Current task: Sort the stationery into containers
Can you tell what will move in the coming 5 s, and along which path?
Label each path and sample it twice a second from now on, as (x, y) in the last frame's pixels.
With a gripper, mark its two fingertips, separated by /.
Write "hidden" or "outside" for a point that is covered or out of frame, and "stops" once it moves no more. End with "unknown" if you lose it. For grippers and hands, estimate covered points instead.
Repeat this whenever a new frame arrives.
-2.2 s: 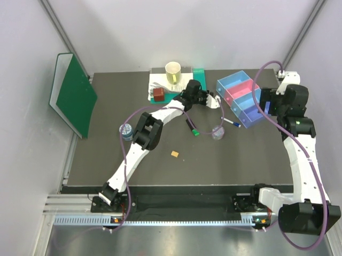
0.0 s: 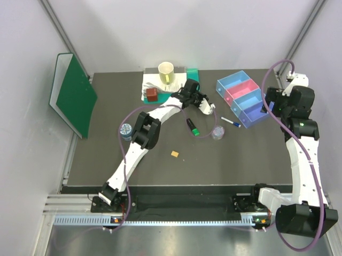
blue, pink and purple organizer tray: (244, 99) (244, 99) (244, 99) (244, 99) (244, 99) (244, 99) (244, 99) (244, 99) (244, 99) (239, 98) (227, 97)
yellow mug: (166, 72) (153, 73) (140, 73) (127, 74) (114, 74) stops
red-brown cube: (152, 94) (139, 95) (126, 95) (112, 96) (99, 96) stops
teal folder with papers: (170, 85) (158, 86) (145, 86) (133, 86) (120, 86) stops
green binder: (73, 94) (72, 95) (70, 95) (68, 95) stops
robot's left gripper: (201, 95)/(200, 96) (185, 89)/(185, 90) (168, 86)/(167, 86) (152, 83)/(152, 84) (155, 87)/(155, 88) (173, 87)/(176, 97) (155, 61)/(168, 77) (141, 73)/(155, 90) (140, 74)/(154, 90) (140, 77)/(154, 93) (137, 80)/(151, 95)
robot's right gripper: (266, 103)/(288, 107) (265, 103)/(287, 107) (265, 103)/(286, 107) (265, 103)/(286, 107) (265, 103)/(286, 107) (258, 104)/(279, 105) (249, 98)/(266, 103) (244, 85)/(259, 90) (235, 95)/(248, 99) (233, 95)/(243, 96) (223, 95)/(228, 94)

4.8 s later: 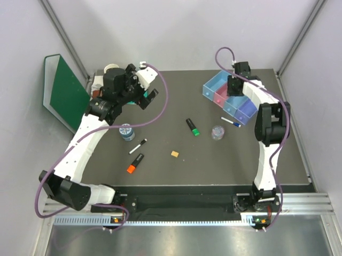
blue, pink and purple organizer tray: (232, 97) (217, 98) (206, 100) (196, 103) (194, 106) (193, 110) (191, 113) (188, 118) (187, 121) (189, 116) (193, 110)
green-capped highlighter: (192, 127) (192, 127) (192, 127) (192, 127) (192, 128) (192, 129) (192, 133) (192, 138) (192, 141) stops
robot's left gripper: (138, 80)/(152, 95) (134, 83)/(149, 98) (129, 89)/(145, 103) (127, 90)/(143, 104) (126, 91)/(142, 104) (125, 91)/(142, 104) (125, 89)/(142, 102) (127, 86)/(143, 99) stops
robot's right gripper: (228, 95)/(234, 95) (214, 96)/(218, 95) (202, 101)/(206, 99) (193, 106)/(197, 104) (191, 109)/(195, 107) (193, 115)/(197, 114) (191, 120)/(194, 119) (189, 126)/(191, 126) (187, 130)/(190, 130) (189, 120)/(191, 120) (190, 110)/(192, 110)

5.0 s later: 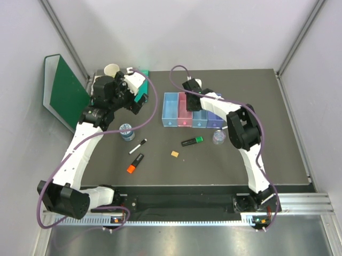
jar with blue patterned lid: (127, 132) (127, 132) (127, 132) (127, 132) (127, 132) (127, 132) (127, 131) (127, 116) (156, 99) (177, 96) (182, 100)
robot's left gripper: (128, 86)/(144, 100) (128, 86)/(144, 100) (129, 87)/(145, 101) (131, 109)/(143, 122) (121, 123)/(132, 135) (122, 123)/(131, 135) (124, 127)/(130, 136) (125, 109)/(131, 119) (152, 89)/(157, 100) (176, 89)/(180, 100) (181, 90)/(184, 102)
robot's right gripper: (190, 110)/(192, 110) (188, 108)/(190, 107) (183, 105)/(195, 103) (195, 94)/(212, 83) (217, 128)/(230, 113) (224, 134)/(235, 118) (240, 134)/(248, 118) (245, 131)/(247, 114) (248, 130)/(247, 113) (251, 134)/(248, 117) (250, 131)/(247, 113)

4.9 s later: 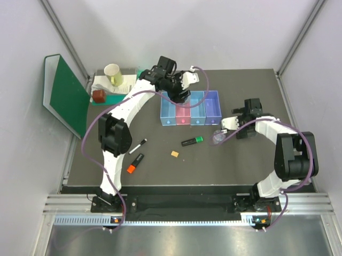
white marker with blue cap: hidden hidden hidden hidden (231, 125) hidden hidden hidden hidden (209, 101) (210, 104)
robot's left gripper: (181, 90)/(184, 101) (182, 92)/(184, 103) (182, 92)/(184, 104) (182, 93)/(184, 104) (181, 87)/(185, 101) (178, 82)/(183, 97) (167, 82)/(173, 98) (148, 103)/(155, 119) (143, 125)/(149, 140) (144, 121)/(149, 134) (145, 123)/(149, 136)
robot's right gripper: (251, 130)/(247, 113) (249, 129)/(245, 112) (245, 130)/(240, 114) (240, 129)/(234, 115) (237, 126)/(232, 115) (236, 127)/(235, 125) (242, 135)/(242, 134) (249, 123)/(249, 121) (221, 96)/(222, 96) (210, 107)/(211, 106) (209, 112)/(212, 110)

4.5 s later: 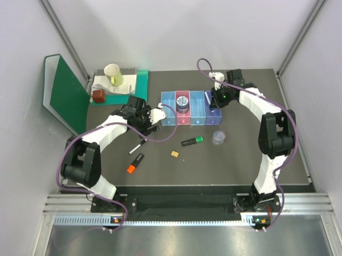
white marker with blue cap: (209, 101) (210, 105) (211, 108) stops
white marker with black cap: (138, 146) (138, 146) (138, 146) (138, 146) (136, 142) hidden (167, 121) (191, 117) (195, 112) (196, 116) (198, 116)
robot's left gripper: (144, 121)/(149, 134) (145, 124)/(149, 136) (144, 127)/(147, 140) (142, 135)/(145, 145) (145, 138)/(146, 139) (152, 119)/(152, 120) (178, 127)/(177, 129) (201, 125)/(201, 126) (204, 122)/(204, 123) (204, 125)/(204, 126) (207, 123)/(207, 124)
robot's right gripper: (210, 107)/(211, 107) (209, 112)/(212, 110) (208, 103)/(217, 97) (210, 95)/(220, 88) (213, 95)/(223, 87) (213, 96)/(224, 89) (201, 90)/(206, 90) (186, 99)/(186, 102) (186, 101)/(186, 104) (188, 101)/(187, 103) (185, 109)/(184, 111)

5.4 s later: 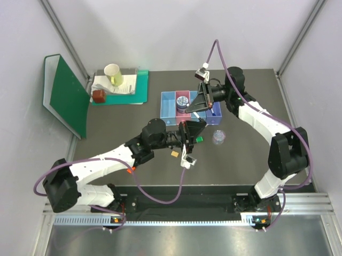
white marker with black cap: (198, 117) (204, 102) (213, 98) (215, 103) (211, 105) (208, 106) stops
orange-capped highlighter: (135, 163) (135, 163) (135, 163) (135, 163) (135, 163) (135, 164) (136, 164) (134, 168) stops
robot's left gripper: (206, 124)/(206, 126) (189, 128)/(187, 139) (154, 133)/(156, 144) (141, 147)/(144, 154) (138, 150)/(142, 157) (139, 156)/(141, 161) (140, 160)/(141, 162) (141, 160)/(141, 160) (141, 141)/(146, 148) (133, 145)/(141, 150) (136, 151)/(145, 154)
robot's right gripper: (185, 111)/(185, 111) (192, 92)/(192, 92) (206, 90)/(206, 90) (214, 97)/(214, 97) (205, 101)/(205, 101) (204, 101)/(206, 100) (202, 98)/(213, 95) (204, 98)/(216, 91) (207, 99)/(219, 91) (208, 97)/(221, 88) (210, 101)/(222, 93)

